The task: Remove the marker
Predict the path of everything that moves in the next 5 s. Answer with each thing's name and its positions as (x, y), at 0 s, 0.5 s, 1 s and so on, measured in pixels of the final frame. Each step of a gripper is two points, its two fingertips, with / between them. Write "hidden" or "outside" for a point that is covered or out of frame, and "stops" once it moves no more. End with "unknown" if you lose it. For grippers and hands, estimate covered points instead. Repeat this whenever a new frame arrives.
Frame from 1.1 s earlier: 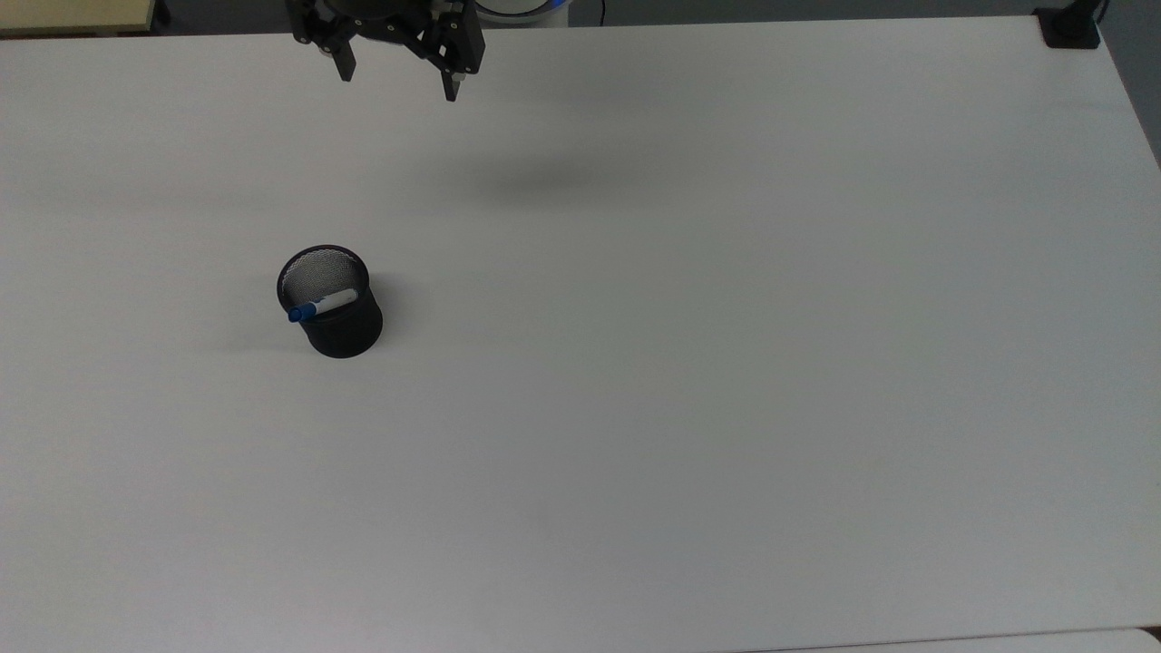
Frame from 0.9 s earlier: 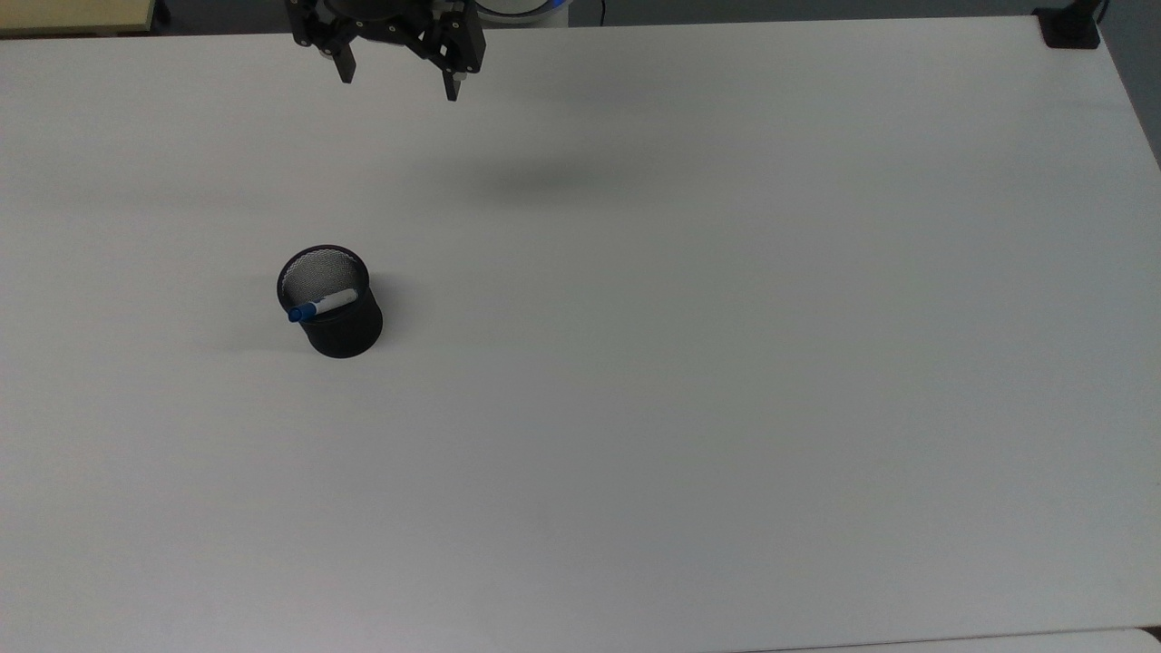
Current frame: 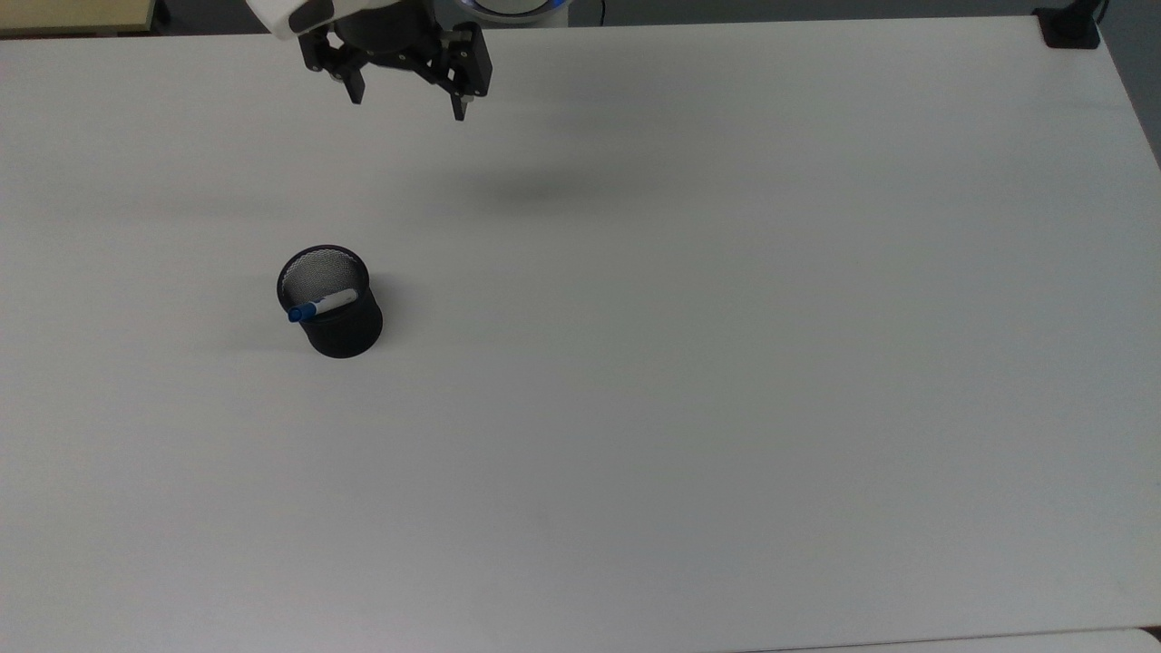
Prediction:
white marker with blue cap: (323, 305) (323, 305) (323, 305) (323, 305) (323, 305) (323, 305) (309, 308) (260, 292) (360, 236) (512, 187) hidden
gripper: (364, 101)/(457, 115) (388, 162)/(479, 173) (286, 197)/(365, 216) (256, 276)/(325, 296) (269, 301)/(321, 316) (286, 315)/(320, 325) (285, 320)/(300, 324) (220, 297)/(237, 302) (328, 236)/(345, 239) (531, 216)/(546, 216) (576, 244)/(590, 243)

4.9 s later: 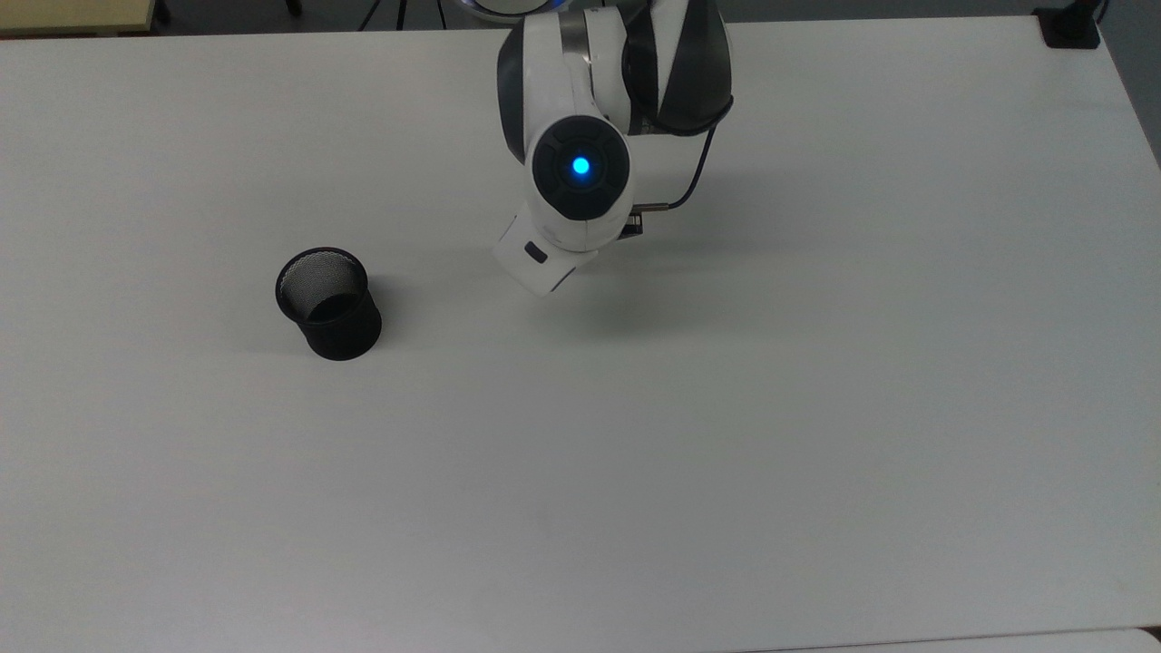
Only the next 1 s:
gripper: (575, 243)/(588, 243) (569, 244)/(609, 241) (534, 242)/(596, 239)

